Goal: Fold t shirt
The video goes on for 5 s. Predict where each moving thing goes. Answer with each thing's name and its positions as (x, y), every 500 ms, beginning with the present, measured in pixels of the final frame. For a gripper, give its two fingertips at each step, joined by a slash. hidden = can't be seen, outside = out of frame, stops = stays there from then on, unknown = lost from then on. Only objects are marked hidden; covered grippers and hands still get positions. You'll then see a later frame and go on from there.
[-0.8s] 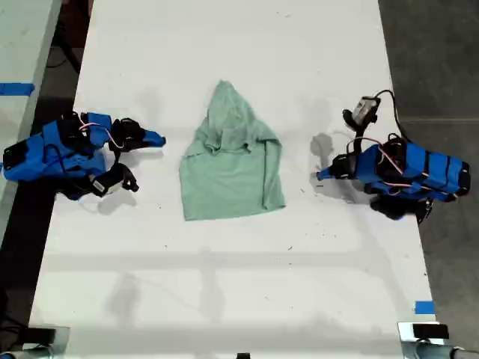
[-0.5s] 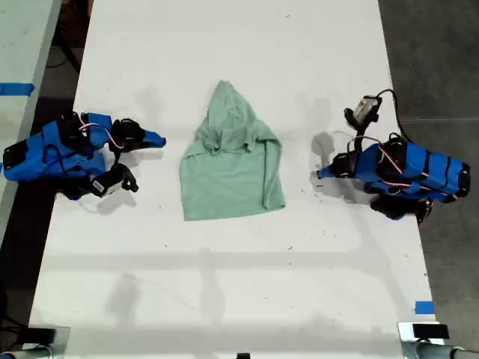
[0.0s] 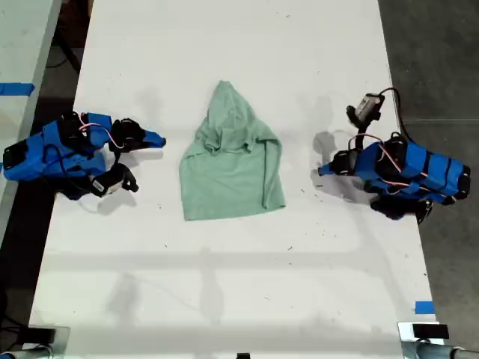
robot's right gripper: (324, 173)/(323, 172) (320, 159)/(319, 159) (297, 161)/(284, 162) (281, 182)/(268, 186) (281, 182)/(279, 182) (262, 162)/(260, 162) (244, 186)/(240, 189) (254, 180)/(246, 184) (301, 168)/(300, 168) (318, 178)/(317, 178) (318, 178)/(318, 178)

